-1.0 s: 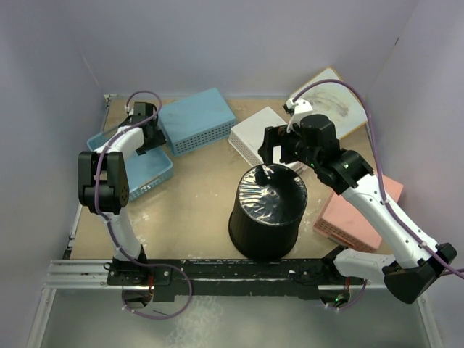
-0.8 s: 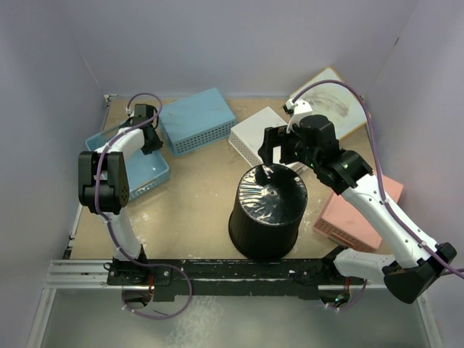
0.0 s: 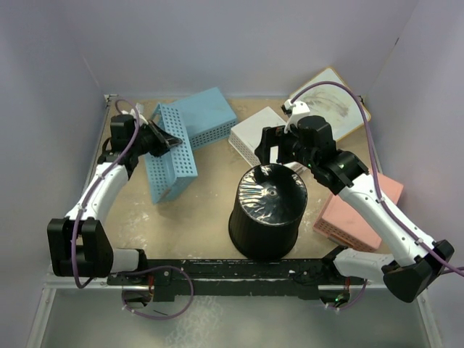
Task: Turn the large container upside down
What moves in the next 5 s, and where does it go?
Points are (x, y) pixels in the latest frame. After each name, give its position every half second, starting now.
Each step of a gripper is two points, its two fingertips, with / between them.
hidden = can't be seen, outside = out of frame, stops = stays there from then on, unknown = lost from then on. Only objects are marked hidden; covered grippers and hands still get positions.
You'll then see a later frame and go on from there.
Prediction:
light blue perforated basket: (170, 153) (196, 153) (205, 167) (198, 188) (192, 185) (196, 184) (201, 179) (202, 177) (204, 178) (209, 191) (209, 191)
light blue perforated basket: (198, 120) (211, 116) stops
robot's left gripper: (181, 141)/(181, 140) (199, 147)/(199, 147) (198, 158)/(197, 157) (196, 177)/(196, 176) (190, 175)/(190, 174) (187, 171)/(186, 170) (194, 167)/(193, 167) (189, 171)/(188, 169) (179, 168)/(182, 163) (151, 185)/(164, 175) (131, 146)/(147, 136)
robot's right gripper: (256, 150)/(282, 144) (254, 150)/(279, 143) (253, 150)/(278, 143) (253, 150)/(278, 144) (252, 150)/(277, 144) (251, 150)/(276, 144) (249, 152)/(274, 146) (249, 152)/(273, 146) (249, 152)/(273, 146) (250, 150)/(274, 145) (281, 126)/(312, 123)

